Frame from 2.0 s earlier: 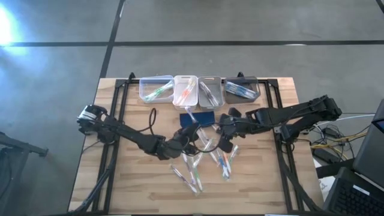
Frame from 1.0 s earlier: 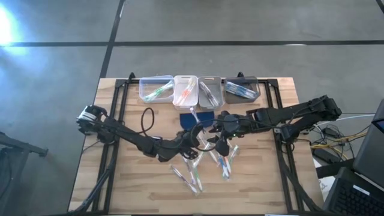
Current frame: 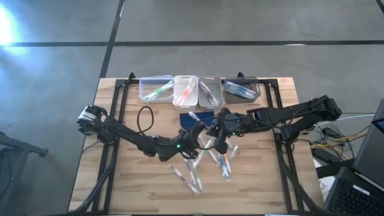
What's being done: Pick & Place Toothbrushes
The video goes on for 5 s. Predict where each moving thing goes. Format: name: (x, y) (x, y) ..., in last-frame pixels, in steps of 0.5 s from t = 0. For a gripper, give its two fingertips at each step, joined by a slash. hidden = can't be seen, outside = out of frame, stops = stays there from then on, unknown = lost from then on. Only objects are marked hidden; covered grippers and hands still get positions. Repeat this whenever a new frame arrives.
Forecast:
purple wrapped toothbrush: (204, 125) (210, 120) (215, 113) (220, 99) (223, 78) (217, 74) (211, 79) (209, 83) (210, 83) (209, 85) (209, 88)
robot's left gripper: (204, 126)/(204, 126) (202, 124)/(201, 124) (193, 120)/(192, 123) (174, 119)/(176, 124) (169, 133)/(169, 140) (169, 131)/(169, 138) (170, 133)/(170, 140) stops
robot's right gripper: (206, 132)/(207, 131) (208, 130)/(208, 130) (217, 120)/(217, 119) (219, 107)/(219, 106) (223, 88)/(223, 87) (219, 83)/(220, 83) (216, 87)/(217, 87) (215, 92)/(216, 92) (215, 92)/(216, 92) (216, 94)/(217, 94) (215, 96)/(215, 96)

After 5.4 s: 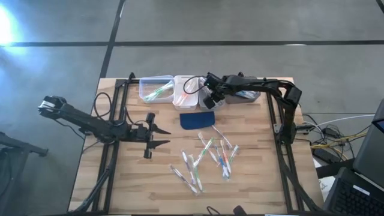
robot's right gripper: (215, 98)/(215, 98) (214, 100)/(215, 100) (213, 100)/(216, 98) (209, 94)/(215, 90) (208, 94)/(212, 91) (205, 110)/(207, 107) (211, 128)/(212, 126) (217, 143)/(220, 139) (224, 149)/(229, 144) (223, 156)/(229, 151) (223, 157)/(228, 154)

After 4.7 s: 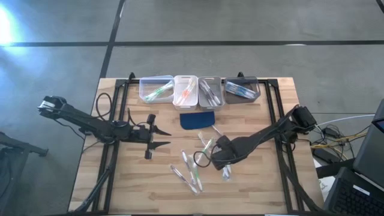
orange wrapped toothbrush: (226, 157) (226, 157) (226, 157) (225, 156) (224, 153) (224, 149) (223, 140) (217, 137) (207, 138) (200, 130) (198, 132)
robot's right gripper: (223, 156)/(229, 152) (222, 158)/(228, 154) (225, 157)/(229, 154) (225, 156)/(226, 156) (224, 156)/(224, 155) (225, 150)/(226, 149) (222, 142)/(222, 141) (216, 139)/(216, 138) (208, 138)/(208, 138) (201, 130)/(202, 129) (195, 133)/(195, 132)

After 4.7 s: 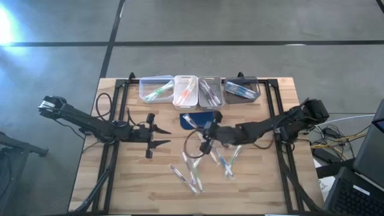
orange wrapped toothbrush: (197, 127) (199, 136) (200, 141) (201, 144) (201, 146) (202, 147) (202, 146) (202, 146) (202, 146) (202, 146) (202, 140)
robot's left gripper: (171, 134)/(171, 140) (174, 134)/(174, 141) (187, 139)/(187, 146) (199, 142)/(199, 150) (201, 142)/(201, 149) (202, 140)/(201, 148) (203, 142)/(203, 150) (205, 145)/(205, 148) (205, 145)/(205, 147) (205, 145)/(205, 147) (205, 139)/(205, 141)
robot's right gripper: (195, 128)/(196, 127) (196, 135)/(196, 135) (197, 140)/(197, 139) (198, 143)/(198, 142) (199, 146)/(199, 145) (200, 149)/(200, 148) (199, 147)/(199, 146) (199, 147)/(199, 146) (199, 147)/(198, 146) (200, 149)/(199, 142) (216, 144)/(214, 134)

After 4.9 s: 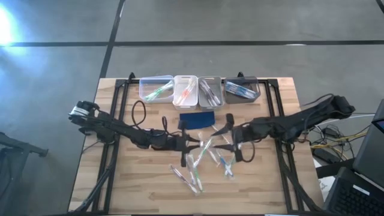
orange wrapped toothbrush: (202, 145) (203, 119) (195, 83) (188, 68) (189, 71) (189, 80) (187, 85) (187, 87) (188, 89) stops
robot's left gripper: (205, 143)/(205, 145) (202, 119)/(202, 120) (190, 88)/(191, 90) (185, 80)/(186, 81) (184, 81)/(185, 82) (184, 89)/(185, 89) (180, 93)/(181, 94) (180, 94)/(181, 94) (179, 97)/(180, 98) stops
robot's right gripper: (213, 146)/(211, 136) (223, 127)/(225, 119) (231, 122)/(232, 115) (235, 117)/(236, 111) stops

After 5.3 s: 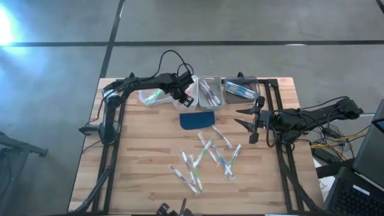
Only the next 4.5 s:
robot's left gripper: (180, 97)/(183, 99) (181, 94)/(185, 96) (171, 92)/(174, 96) (161, 91)/(164, 94) (159, 99)/(161, 102) (163, 116)/(166, 119) (170, 129)/(172, 132) (175, 133)/(177, 136) (173, 135)/(174, 138) (173, 135)/(174, 138)
robot's right gripper: (234, 119)/(236, 112) (235, 118)/(235, 113) (234, 118)/(235, 115) (235, 117)/(235, 115) (234, 118)/(235, 114) (234, 118)/(235, 114) (226, 121)/(227, 118) (210, 124)/(211, 122) (204, 136)/(203, 132) (204, 150)/(202, 144)

